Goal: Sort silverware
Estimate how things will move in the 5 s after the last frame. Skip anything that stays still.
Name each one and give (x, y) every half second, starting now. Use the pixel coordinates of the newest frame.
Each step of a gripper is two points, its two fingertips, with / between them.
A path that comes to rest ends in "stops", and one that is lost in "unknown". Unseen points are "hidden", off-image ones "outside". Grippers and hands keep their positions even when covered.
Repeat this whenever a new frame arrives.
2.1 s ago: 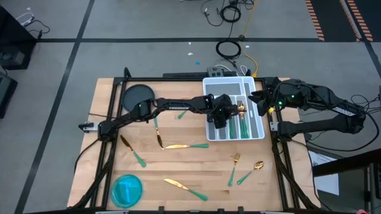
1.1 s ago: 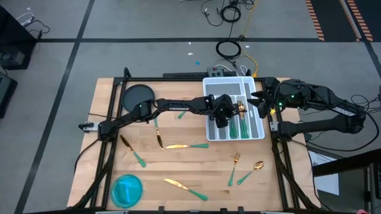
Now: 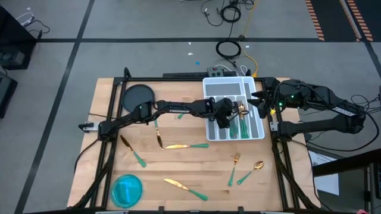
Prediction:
robot's left gripper: (231, 112)/(231, 112) (231, 113)/(230, 113) (233, 112)/(229, 113) (219, 80)/(219, 85) (178, 95)/(180, 101) (166, 92)/(170, 98) (154, 87)/(158, 92) (152, 88)/(156, 92) (151, 89)/(155, 93) stops
robot's right gripper: (247, 100)/(251, 95) (247, 100)/(251, 95) (247, 100)/(251, 95) (246, 98)/(250, 92) (246, 108)/(251, 103) (239, 142)/(244, 138) (239, 155)/(243, 149) (237, 153)/(240, 147) (237, 155)/(240, 149) (235, 157)/(238, 152) (235, 155)/(236, 155)

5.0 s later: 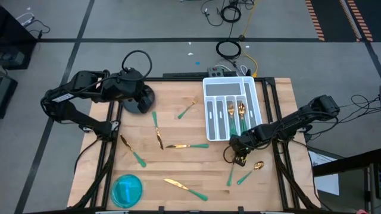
gold fork with green handle: (233, 169) (231, 170) (230, 171) (230, 169) (230, 168) (235, 161) (239, 152) (242, 140) (243, 129) (240, 118) (238, 104)
robot's right gripper: (235, 155)/(236, 155) (234, 155)/(234, 155) (234, 156)/(234, 156) (234, 155)/(234, 155) (234, 154)/(234, 154) (239, 147)/(239, 147) (242, 135)/(242, 135) (248, 122)/(248, 122) (252, 110)/(252, 110) (248, 102)/(248, 102) (245, 88)/(245, 88)

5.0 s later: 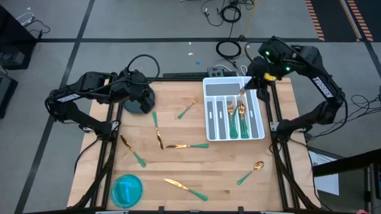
gold fork with green handle: (238, 104) (239, 93) (239, 89) (238, 95) (238, 106) (234, 117) (233, 119) stops
robot's left gripper: (148, 87)/(152, 92) (148, 87)/(152, 92) (148, 87)/(152, 92) (148, 87)/(152, 92) (148, 86)/(152, 91) (148, 86)/(152, 91) (148, 86)/(152, 91) (148, 86)/(152, 91) (148, 86)/(152, 91) (147, 86)/(151, 91) (171, 79)/(176, 84)
robot's right gripper: (245, 88)/(245, 88) (245, 76)/(245, 76) (244, 73)/(244, 73) (240, 77)/(240, 77) (238, 93)/(238, 93) (234, 100)/(234, 100) (232, 103)/(232, 103) (231, 104)/(231, 104) (231, 104)/(231, 102) (230, 103)/(230, 100) (233, 79)/(234, 74)

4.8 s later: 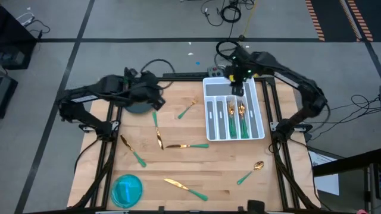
robot's left gripper: (153, 82)/(158, 87) (187, 80)/(189, 85) (195, 81)/(195, 86) (196, 87)/(196, 91) (200, 87)/(199, 91) (196, 92)/(196, 95) (198, 95)/(198, 99) (198, 96)/(197, 99) stops
robot's right gripper: (229, 86)/(230, 82) (240, 79)/(241, 72) (244, 83)/(246, 77) stops

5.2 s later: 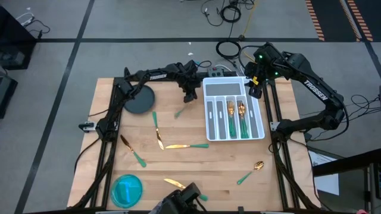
gold fork with green handle: (185, 108) (185, 108) (186, 108) (189, 101) (192, 94) (195, 86) (199, 76) (201, 67) (203, 67) (209, 71) (219, 75)
robot's left gripper: (196, 98)/(196, 98) (196, 97)/(196, 97) (196, 96)/(196, 96) (197, 86)/(197, 86) (198, 81)/(198, 81) (199, 70)/(199, 70) (200, 58)/(200, 58) (201, 48)/(201, 48) (201, 48)/(201, 48) (205, 53)/(205, 53) (216, 55)/(216, 55)

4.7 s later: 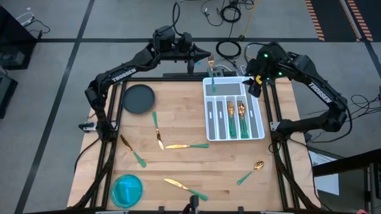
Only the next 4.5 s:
gold fork with green handle: (213, 73) (223, 76) (229, 81) (233, 86) (235, 95) (234, 105) (232, 116) (232, 119) stops
robot's left gripper: (210, 54)/(210, 54) (220, 57)/(220, 57) (226, 62)/(226, 62) (231, 67)/(231, 67) (232, 76)/(232, 76) (234, 89)/(234, 89) (233, 96)/(233, 96) (233, 101)/(233, 101) stops
robot's right gripper: (242, 82)/(244, 76) (251, 79)/(253, 72) (251, 79)/(254, 72) (251, 79)/(253, 72) (251, 79)/(253, 72) (251, 79)/(254, 73) stops

